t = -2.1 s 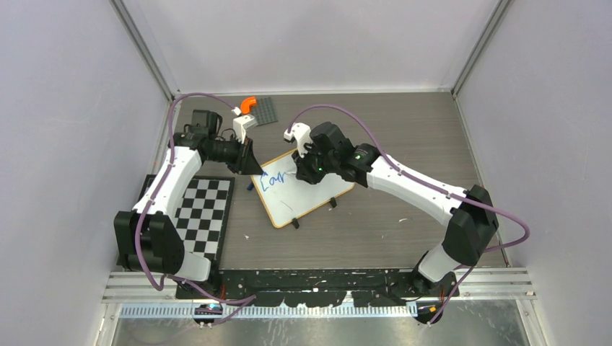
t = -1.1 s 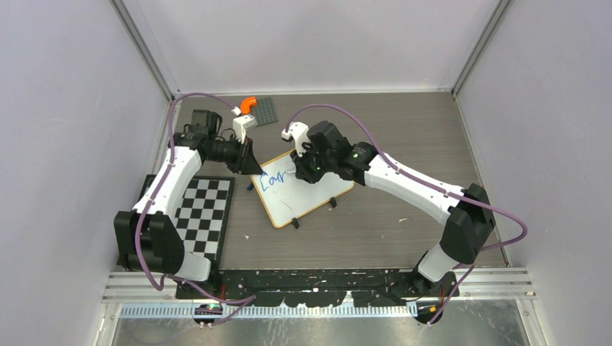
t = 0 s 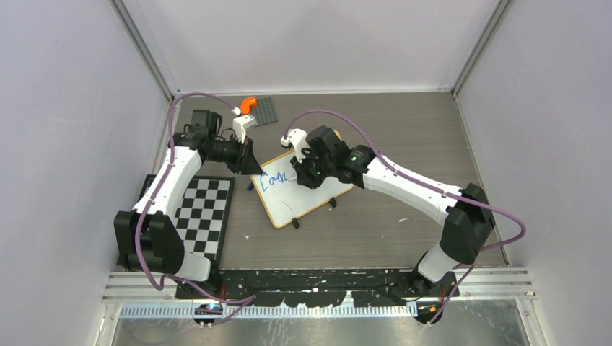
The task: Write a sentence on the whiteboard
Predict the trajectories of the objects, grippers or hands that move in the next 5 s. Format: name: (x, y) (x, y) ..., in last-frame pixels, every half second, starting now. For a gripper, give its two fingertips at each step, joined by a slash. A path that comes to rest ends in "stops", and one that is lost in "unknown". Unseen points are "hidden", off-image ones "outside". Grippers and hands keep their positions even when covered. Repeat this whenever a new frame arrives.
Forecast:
white marker pen: (299, 178) (300, 174) (302, 176) (303, 171) (303, 172) (303, 173) (303, 173) (302, 166) (305, 178) (303, 175) (308, 168)
robot's right gripper: (300, 180)/(302, 178) (301, 175)/(302, 173) (304, 179)/(305, 177) (305, 174)/(307, 172) (302, 169)/(304, 167) (303, 175)/(305, 173) (304, 174)/(306, 172) (303, 168)/(305, 166) (306, 183)/(308, 181) (304, 176)/(306, 174) (307, 173)/(309, 171)

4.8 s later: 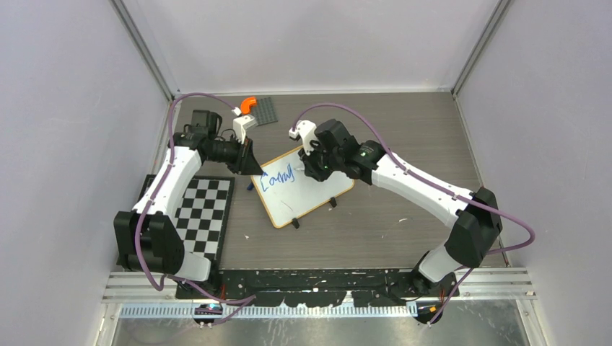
white marker pen: (307, 168) (308, 167) (309, 164) (308, 164) (307, 170) (310, 175) (312, 170) (320, 162) stops
robot's right gripper: (307, 173)/(309, 170) (308, 172)/(310, 170) (312, 169)/(313, 167) (309, 165)/(311, 163) (306, 171)/(308, 169) (311, 178)/(313, 176) (314, 173)/(316, 171) (321, 165)/(322, 163) stops

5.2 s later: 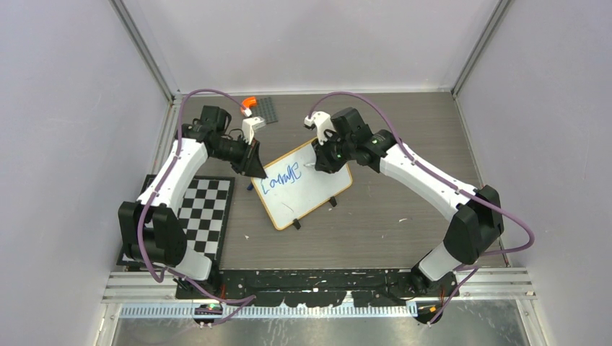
white marker pen: (318, 163) (321, 161) (321, 164) (321, 169) (320, 155) (319, 157) (324, 159) (325, 162) (326, 168) (325, 156) (328, 156)
robot's right gripper: (318, 166)/(320, 165) (323, 164)/(325, 162) (321, 166)/(323, 164) (323, 171)/(325, 169) (320, 159)/(322, 157) (321, 160)/(322, 158) (326, 164)/(328, 162) (325, 163)/(327, 162) (327, 171)/(329, 169) (325, 158)/(326, 156) (330, 157)/(332, 155)

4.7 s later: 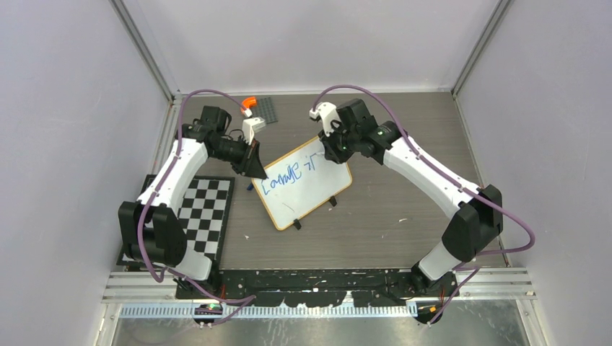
white marker pen: (327, 153) (329, 160) (326, 173) (312, 191) (300, 200) (292, 206) (289, 210) (289, 211) (290, 206) (286, 205) (289, 211)
robot's right gripper: (328, 156)/(330, 154) (332, 167)/(334, 165) (326, 176)/(328, 174) (314, 194)/(315, 192) (295, 204)/(296, 202) (292, 205)/(293, 203) (289, 212)/(290, 210) (291, 211)/(292, 209) (294, 206)/(295, 203) (289, 204)/(290, 201) (292, 211)/(293, 208)

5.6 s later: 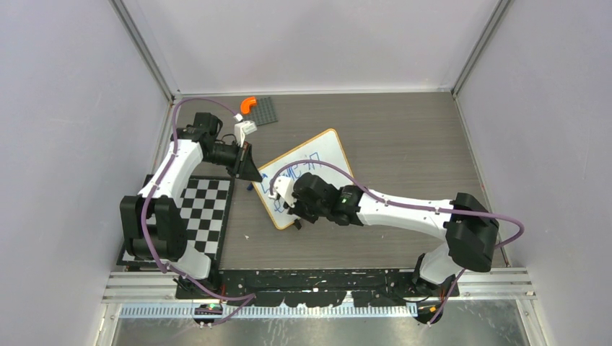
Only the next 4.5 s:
white marker pen: (293, 209) (291, 204) (293, 208) (295, 211) (295, 202) (296, 202) (298, 200) (297, 193) (295, 198) (298, 202)
robot's right gripper: (298, 210)/(299, 208) (296, 204)/(297, 202) (298, 208)/(299, 205) (302, 210)/(303, 208) (302, 204)/(303, 202) (302, 204)/(303, 201) (307, 203)/(308, 200) (305, 195)/(306, 192) (302, 200)/(304, 197) (306, 207)/(307, 204)

